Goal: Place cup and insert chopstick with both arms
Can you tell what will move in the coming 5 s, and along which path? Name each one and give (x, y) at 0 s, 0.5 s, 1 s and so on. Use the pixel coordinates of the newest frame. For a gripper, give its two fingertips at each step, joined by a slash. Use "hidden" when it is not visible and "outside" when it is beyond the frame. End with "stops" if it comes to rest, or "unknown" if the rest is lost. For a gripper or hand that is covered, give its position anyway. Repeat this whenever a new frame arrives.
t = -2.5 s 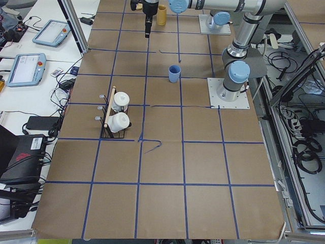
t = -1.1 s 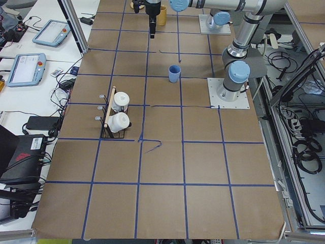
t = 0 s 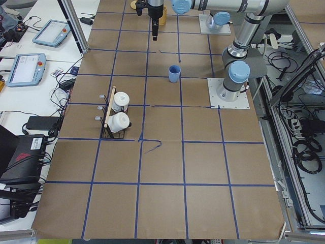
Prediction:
blue plastic cup: (174, 74) (174, 74) (174, 74) (174, 74) (174, 73) (172, 66) (171, 58) (169, 50) (169, 49) stops
pink chopstick: hidden hidden hidden hidden (158, 8) (158, 8) (158, 8) (158, 8) (160, 6) (162, 5) (164, 4)
left gripper: (155, 40)/(155, 38) (162, 49)/(161, 46) (169, 59)/(167, 55) (172, 69)/(170, 65) (175, 79)/(174, 73) (174, 70)/(172, 65) (172, 60)/(171, 56) (171, 51)/(169, 47) (171, 49)/(169, 45) (171, 48)/(170, 44) (168, 44)/(167, 41)

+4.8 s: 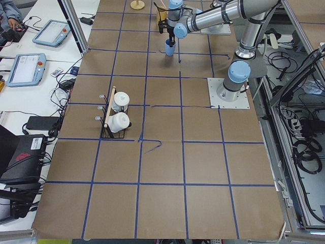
pink chopstick: (164, 4) hidden hidden hidden hidden (165, 27) (167, 30) (166, 36) stops
left gripper: (171, 47)/(170, 43) (163, 40)/(163, 37) (159, 38)/(159, 36) (157, 39)/(157, 36) stops

